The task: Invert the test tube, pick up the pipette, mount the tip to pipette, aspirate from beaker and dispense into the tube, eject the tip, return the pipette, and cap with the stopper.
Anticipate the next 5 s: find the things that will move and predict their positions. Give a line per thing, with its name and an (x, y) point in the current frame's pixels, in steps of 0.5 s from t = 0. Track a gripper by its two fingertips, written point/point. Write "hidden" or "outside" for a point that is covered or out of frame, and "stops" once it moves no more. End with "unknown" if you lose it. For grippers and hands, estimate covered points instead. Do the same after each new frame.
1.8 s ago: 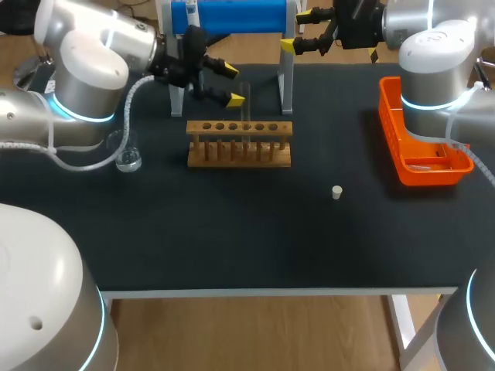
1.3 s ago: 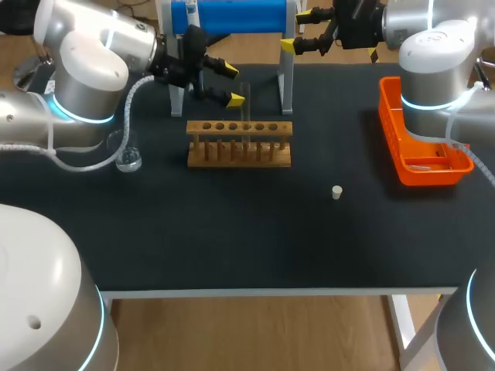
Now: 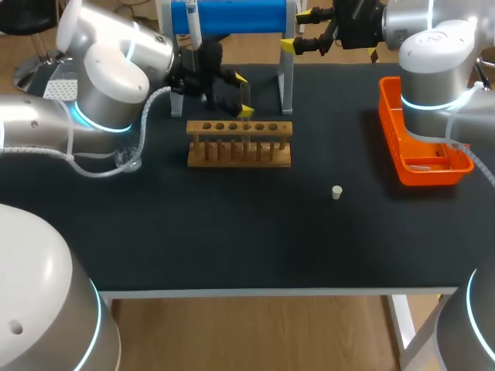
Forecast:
robot's right gripper: (279, 43)/(292, 21) (279, 43)/(292, 21) (279, 43)/(292, 21) (279, 43)/(292, 21) (279, 43)/(292, 21) (281, 48)/(294, 25) (335, 118)/(343, 92) (374, 137)/(380, 110) (382, 150)/(388, 123) (386, 187)/(394, 159) (359, 198)/(372, 172)

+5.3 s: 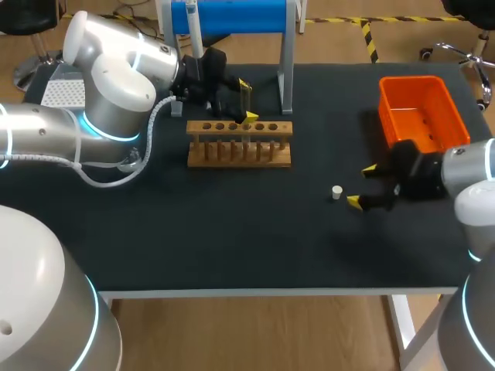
robot's right gripper: (347, 200)/(360, 176) (339, 199)/(351, 180) (333, 200)/(345, 182) (330, 198)/(341, 182) (326, 197)/(336, 183) (326, 195)/(335, 183) (326, 196)/(334, 185) (326, 196)/(334, 185) (326, 195)/(333, 186) (328, 193)/(332, 188) (327, 187)/(330, 182)

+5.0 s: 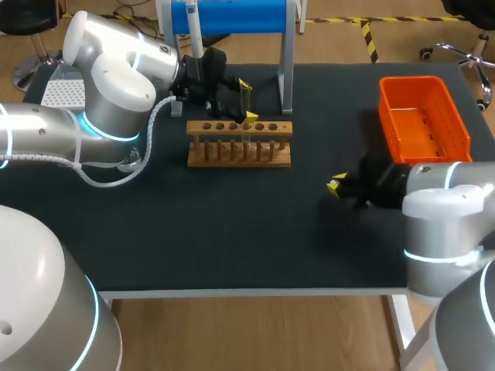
small white stopper: (334, 185) (340, 158) (354, 142) (351, 130) (320, 111) (291, 100) (268, 89) (265, 83) (257, 76) (251, 73) (250, 74)
robot's right gripper: (327, 187)/(330, 182) (328, 155)/(331, 149) (348, 145)/(350, 139) (355, 140)/(356, 135) (302, 107)/(302, 102) (263, 96)/(264, 90) (260, 96)/(261, 91) (258, 86)/(259, 81) (251, 79)/(252, 74) (243, 77)/(245, 72) (243, 77)/(244, 71)

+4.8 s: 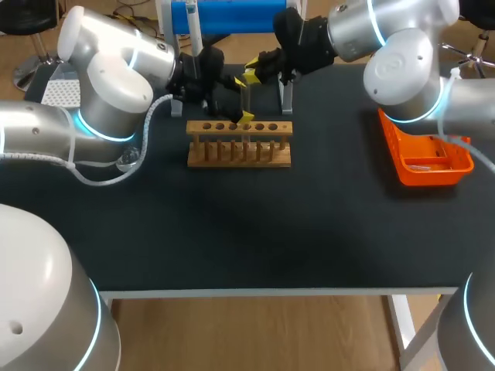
small white stopper: (250, 74) (249, 73) (247, 75) (246, 77) (245, 77) (245, 77) (245, 80) stops
robot's right gripper: (243, 78)/(244, 72) (242, 76)/(244, 71) (239, 77)/(241, 71) (239, 81)/(240, 76) (239, 82)/(241, 77) (238, 78)/(240, 73) (238, 82)/(240, 76) (238, 80)/(240, 75) (238, 82)/(240, 76) (237, 82)/(239, 77) (238, 87)/(240, 82)

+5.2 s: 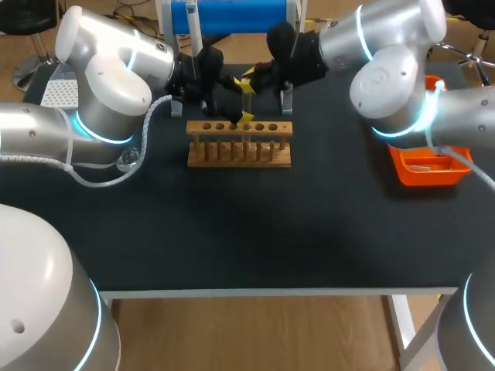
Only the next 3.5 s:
robot's right gripper: (239, 88)/(241, 83) (236, 89)/(244, 67) (246, 79)/(247, 68) (242, 73)/(242, 72) (239, 74)/(239, 74) (238, 77)/(238, 77) (238, 70)/(238, 70) (254, 68)/(256, 55)

